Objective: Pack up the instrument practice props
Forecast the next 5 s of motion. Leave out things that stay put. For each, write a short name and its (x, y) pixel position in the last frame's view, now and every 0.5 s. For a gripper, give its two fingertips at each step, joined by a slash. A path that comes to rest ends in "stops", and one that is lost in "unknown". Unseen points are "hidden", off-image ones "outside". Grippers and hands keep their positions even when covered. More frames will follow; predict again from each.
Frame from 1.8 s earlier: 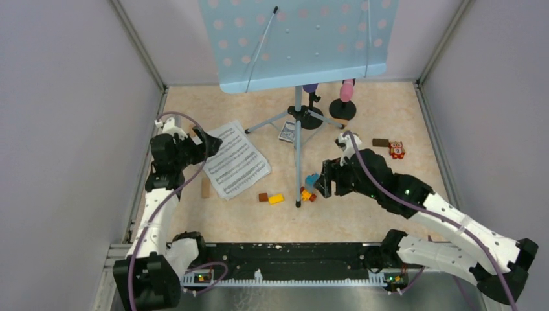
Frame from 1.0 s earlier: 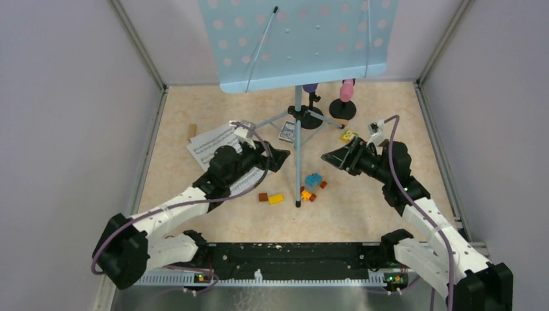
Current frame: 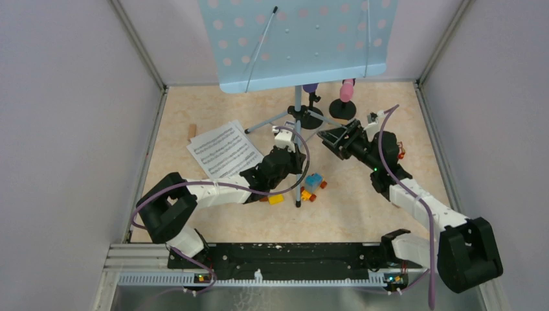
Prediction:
robot's right gripper: (319, 132)/(323, 140) (311, 114)/(311, 118) (308, 111)/(308, 113) (306, 113)/(306, 114) (306, 114)/(306, 114) (305, 116)/(305, 116) (309, 123)/(311, 112) (330, 124)/(353, 116) (328, 123)/(331, 133) (315, 112)/(311, 120) (307, 117)/(307, 117)

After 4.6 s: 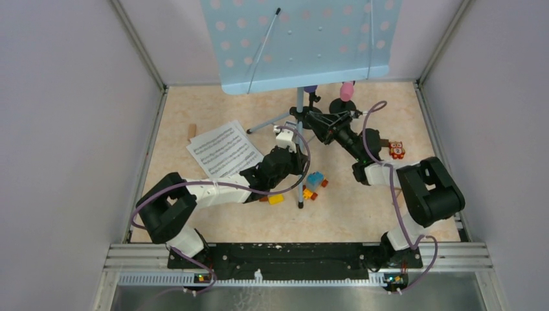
light blue music stand: (301, 55) (292, 57) (284, 58) (275, 60) (293, 59) (288, 61) (291, 61) stops
robot's left gripper: (304, 158)/(307, 158) (304, 158)/(306, 158) (298, 160)/(301, 161) (300, 161)/(302, 162) (299, 164)/(301, 165) (295, 166)/(298, 167) stops
robot's right gripper: (310, 114)/(308, 119) (307, 117)/(307, 117) (297, 121)/(297, 121) (300, 123)/(300, 123) (307, 126)/(307, 126) (314, 145)/(329, 125) (325, 132)/(334, 137) (317, 123)/(316, 134) (308, 124)/(306, 130) (303, 125)/(302, 126) (298, 125)/(298, 125)

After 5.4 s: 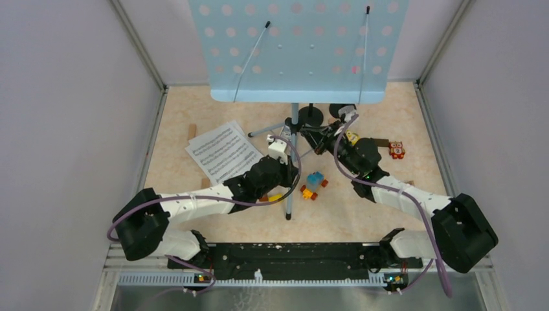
light blue music stand: (298, 62) (302, 64) (313, 65) (310, 64) stops
robot's right gripper: (302, 129)/(302, 129) (303, 134)/(303, 134) (316, 141)/(318, 131) (337, 140)/(351, 137) (330, 133)/(332, 142) (317, 133)/(317, 139) (310, 135)/(310, 139) (309, 135)/(309, 135) (307, 134)/(307, 134) (316, 136)/(323, 122) (320, 141)/(329, 127)

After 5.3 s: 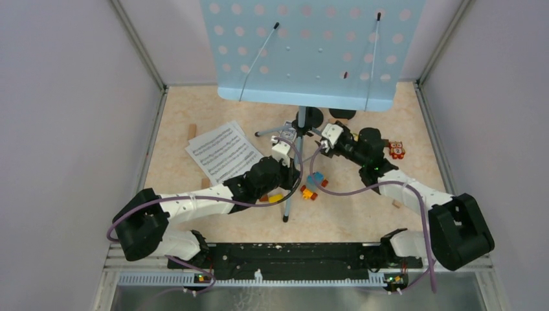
light blue music stand: (309, 63) (305, 63) (320, 65) (336, 67) (338, 68) (335, 69) (330, 75) (323, 79) (309, 75) (306, 72) (314, 72)
robot's left gripper: (297, 172)/(299, 173) (295, 171)/(298, 172) (290, 170)/(299, 173) (295, 171)/(303, 173) (297, 164)/(303, 167) (297, 162)/(303, 165) (296, 164)/(301, 166) (294, 167)/(299, 169) (286, 168)/(290, 170) (284, 165)/(288, 166) (285, 164)/(289, 166)
robot's right gripper: (316, 139)/(324, 126) (313, 130)/(315, 127) (320, 134)/(321, 133) (328, 138)/(329, 136) (325, 138)/(326, 136) (324, 139)/(325, 137) (320, 143)/(322, 141) (321, 146)/(323, 144) (308, 141)/(309, 139) (303, 137)/(304, 136) (308, 143)/(310, 140)

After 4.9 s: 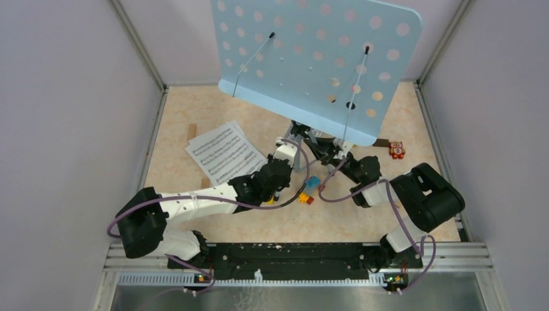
robot's left gripper: (285, 164)/(289, 166) (277, 167)/(289, 171) (273, 169)/(288, 175) (287, 169)/(290, 170) (291, 167)/(294, 168) (283, 176)/(292, 180) (276, 175)/(293, 182) (270, 177)/(288, 183) stops
robot's right gripper: (306, 139)/(308, 137) (311, 149)/(320, 140) (313, 150)/(322, 141) (307, 144)/(308, 142) (307, 144)/(308, 142) (309, 150)/(311, 148) (310, 157)/(323, 142) (312, 156)/(326, 140) (300, 146)/(315, 131) (298, 144)/(315, 130) (299, 157)/(315, 140)

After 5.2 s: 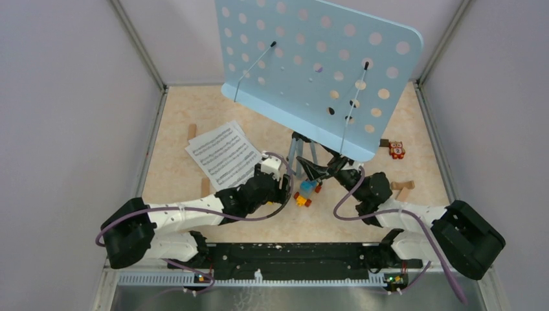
light blue music stand: (315, 82) (315, 82) (316, 81) (328, 76) (319, 83) (385, 77) (441, 94) (468, 112) (474, 131) (463, 127) (428, 136)
blue and yellow toy car: (306, 192) (306, 192) (306, 192) (294, 219) (293, 229) stops
robot's left gripper: (273, 180)/(290, 187) (276, 180)/(292, 187) (279, 181)/(293, 188) (278, 181)/(294, 188) (278, 171)/(298, 182) (285, 165)/(304, 180) (304, 174)/(313, 183) (310, 175)/(316, 183) (310, 173)/(315, 179) (307, 169)/(313, 175) (299, 167)/(305, 173)
robot's right gripper: (299, 155)/(314, 138) (293, 153)/(309, 137) (286, 147)/(303, 133) (293, 136)/(301, 131) (290, 143)/(297, 137) (307, 142)/(315, 140) (334, 153)/(340, 152) (344, 153)/(350, 155) (351, 156)/(357, 159) (350, 151)/(354, 155) (343, 152)/(346, 157)

